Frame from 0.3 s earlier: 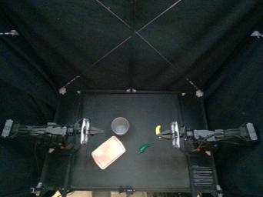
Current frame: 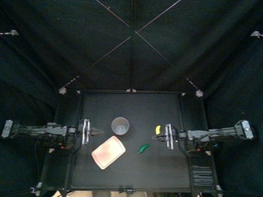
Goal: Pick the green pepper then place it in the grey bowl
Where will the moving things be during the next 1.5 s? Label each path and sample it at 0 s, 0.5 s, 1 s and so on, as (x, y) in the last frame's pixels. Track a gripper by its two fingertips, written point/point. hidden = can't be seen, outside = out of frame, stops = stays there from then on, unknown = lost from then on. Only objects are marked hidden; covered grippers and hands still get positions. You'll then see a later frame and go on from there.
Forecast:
right gripper: (152, 137)/(152, 138) (138, 140)/(139, 153) (140, 146)/(141, 155) (144, 149)/(145, 155)

